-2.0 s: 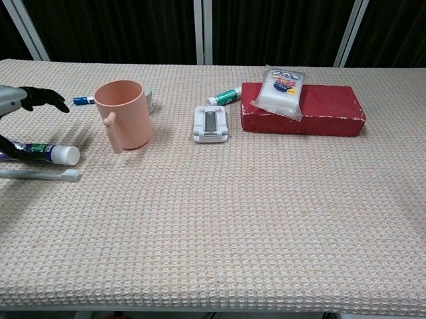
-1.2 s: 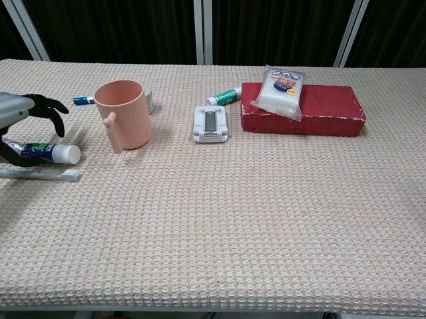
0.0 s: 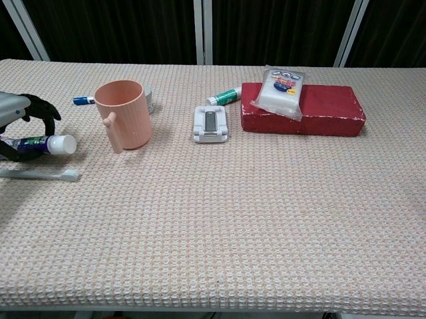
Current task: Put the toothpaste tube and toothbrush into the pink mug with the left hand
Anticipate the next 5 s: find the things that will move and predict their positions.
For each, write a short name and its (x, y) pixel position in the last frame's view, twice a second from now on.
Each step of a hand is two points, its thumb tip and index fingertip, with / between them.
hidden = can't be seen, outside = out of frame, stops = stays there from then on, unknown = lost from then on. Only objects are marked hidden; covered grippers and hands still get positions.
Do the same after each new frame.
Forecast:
purple toothpaste tube: (35, 146) (26, 105) (35, 53) (83, 33) (112, 49) (116, 78) (119, 91) (111, 93) stops
left robot hand: (43, 152)/(49, 137) (30, 107)/(24, 85) (33, 41)/(25, 27) (81, 16)/(72, 5) (112, 38)/(102, 22) (117, 74)/(107, 52) (117, 87)/(110, 64) (112, 74)/(119, 59) (69, 62)/(77, 40) (2, 126)/(13, 106) (9, 176)/(21, 159)

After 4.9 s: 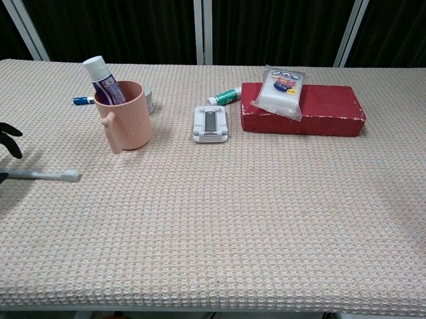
white toothbrush: (32, 175) (32, 175) (31, 175) (27, 175) (25, 161) (1, 23) (58, 5) (94, 21) (113, 33) (114, 37) (125, 83)
left robot hand: (8, 175)/(21, 158) (14, 179)/(24, 165) (18, 182)/(26, 171) (17, 177)/(22, 171) (17, 165)/(22, 159) (13, 47)/(3, 32) outside (110, 25)/(114, 23) (111, 31)/(116, 28) (112, 35)/(117, 32) (110, 33)/(124, 18)

